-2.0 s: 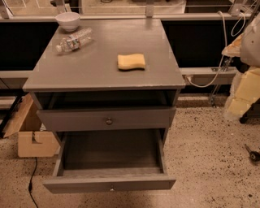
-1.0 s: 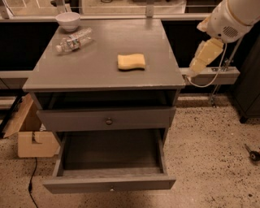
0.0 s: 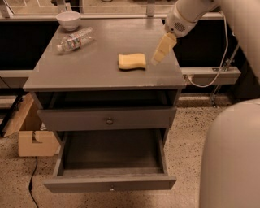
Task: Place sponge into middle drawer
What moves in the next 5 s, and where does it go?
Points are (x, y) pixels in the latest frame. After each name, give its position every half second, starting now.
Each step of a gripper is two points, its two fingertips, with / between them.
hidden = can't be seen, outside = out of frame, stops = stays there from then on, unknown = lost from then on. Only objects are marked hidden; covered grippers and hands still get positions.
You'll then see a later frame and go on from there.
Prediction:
yellow sponge: (131, 62) (131, 62) (131, 62) (131, 62) (131, 62) (136, 60) (141, 57) stops
robot gripper: (154, 63)/(162, 30) (146, 66)/(152, 34) (138, 70)/(142, 39) (132, 71)/(135, 43) (130, 70)/(132, 47) (134, 60)/(136, 45) (137, 56)/(141, 45) (140, 57)/(144, 47) (147, 56)/(149, 48) (149, 58)/(152, 48) (147, 63)/(154, 47)

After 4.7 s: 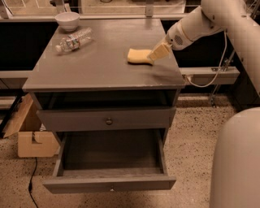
yellow sponge: (141, 57) (141, 57) (141, 57) (138, 58) (129, 60) (129, 56) (136, 48) (144, 55) (147, 68) (147, 75) (144, 106)
robot gripper: (149, 59)/(154, 48) (146, 63)/(154, 47) (143, 63)/(151, 46) (137, 65)/(144, 49) (132, 65)/(135, 53) (133, 60)/(135, 49) (141, 53)/(144, 41) (148, 62)/(153, 48) (152, 75)/(156, 62) (151, 82)/(155, 69) (148, 114)/(152, 100)

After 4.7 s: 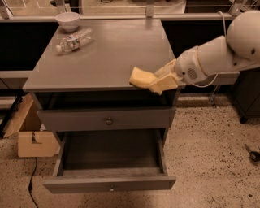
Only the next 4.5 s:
yellow sponge: (146, 80) (142, 119) (141, 135) (138, 144) (131, 154) (122, 160) (120, 161) (119, 163) stops
robot gripper: (151, 88)/(154, 74) (146, 127)/(150, 113) (144, 143)/(149, 129) (141, 152)/(146, 139) (133, 161)/(138, 151) (125, 166)/(129, 156) (122, 167)/(127, 157) (120, 169)/(130, 155) (124, 172)/(145, 149) (130, 173)/(156, 146)

